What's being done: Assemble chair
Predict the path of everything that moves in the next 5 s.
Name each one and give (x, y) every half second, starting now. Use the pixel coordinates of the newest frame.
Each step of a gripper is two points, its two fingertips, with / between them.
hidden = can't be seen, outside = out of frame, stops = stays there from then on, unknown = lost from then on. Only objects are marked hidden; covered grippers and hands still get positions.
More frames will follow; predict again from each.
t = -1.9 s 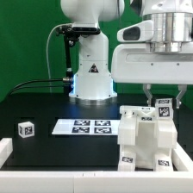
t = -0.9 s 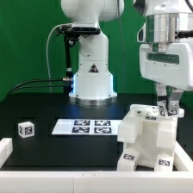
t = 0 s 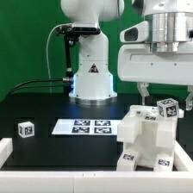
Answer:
gripper: (151, 105)/(184, 108) (156, 109)/(185, 111) (164, 109)/(178, 111) (167, 109)/(176, 112) (166, 110)/(176, 113) (157, 110)/(189, 113) (154, 111)/(188, 112) (165, 112)/(178, 113) (167, 111)/(173, 114) (165, 111)/(175, 115) (154, 111)/(184, 115)

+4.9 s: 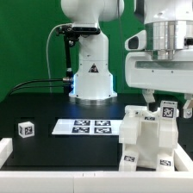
white chair assembly: (149, 140) (149, 140) (149, 140) (153, 141) (153, 141) (153, 141) (153, 141) (154, 141) (155, 142) stops
gripper: (155, 111)/(183, 115) (153, 112)/(187, 115) (163, 112)/(175, 114) (168, 112)/(173, 115) (161, 111)/(179, 115) (154, 111)/(188, 115) (156, 114)/(183, 115) (164, 113)/(176, 116) (169, 114)/(174, 117) (164, 112)/(179, 118) (155, 113)/(187, 117)

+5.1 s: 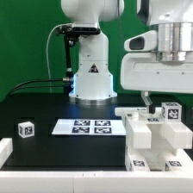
white chair assembly: (155, 142) (155, 142) (155, 142) (155, 142) (155, 142) (155, 142) (155, 142) (155, 142) (154, 141) (153, 140) (149, 139)
gripper: (156, 113)/(189, 116) (161, 113)/(189, 114) (169, 113)/(178, 115) (170, 113)/(177, 116) (160, 111)/(189, 115) (156, 112)/(191, 113) (162, 114)/(183, 114) (166, 113)/(178, 115) (169, 113)/(175, 117) (171, 113)/(172, 117) (171, 114)/(171, 118)

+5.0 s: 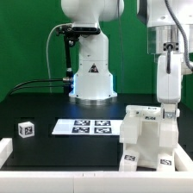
gripper: (171, 114)/(171, 118) (171, 111)/(171, 119) (160, 92)/(164, 96) (149, 92)/(158, 96) (117, 90)/(136, 92) (87, 102)/(116, 102) (70, 106)/(101, 105) (40, 114)/(71, 112) (38, 116)/(68, 114) (15, 118)/(46, 117) (14, 118)/(42, 117)

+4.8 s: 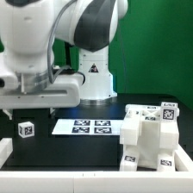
white tagged cube nut: (26, 130) (26, 130) (26, 130) (27, 129) (33, 125) (50, 111) (50, 123) (50, 130) (49, 133) (49, 138) (50, 138)
gripper: (16, 117)/(46, 116) (18, 117)/(45, 116) (15, 124)/(41, 124) (19, 125)/(34, 126) (29, 116)/(40, 116) (42, 107)/(54, 108) (46, 124)/(58, 125) (42, 127)/(53, 129) (39, 127)/(58, 131) (35, 126)/(62, 131) (49, 128)/(77, 130)

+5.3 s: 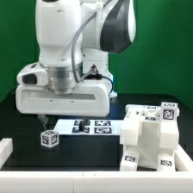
white tagged cube nut: (50, 138) (51, 138) (52, 138) (52, 137) (46, 138) (42, 138) (42, 138) (34, 137) (27, 136) (32, 135) (44, 134)
gripper: (49, 129)/(77, 131) (45, 133)/(73, 134) (39, 136)/(65, 138) (36, 133)/(62, 136) (25, 134)/(50, 136) (25, 134)/(50, 136) (15, 135)/(41, 135) (2, 135)/(28, 134) (16, 133)/(40, 135) (26, 134)/(37, 134) (58, 132)/(69, 132)

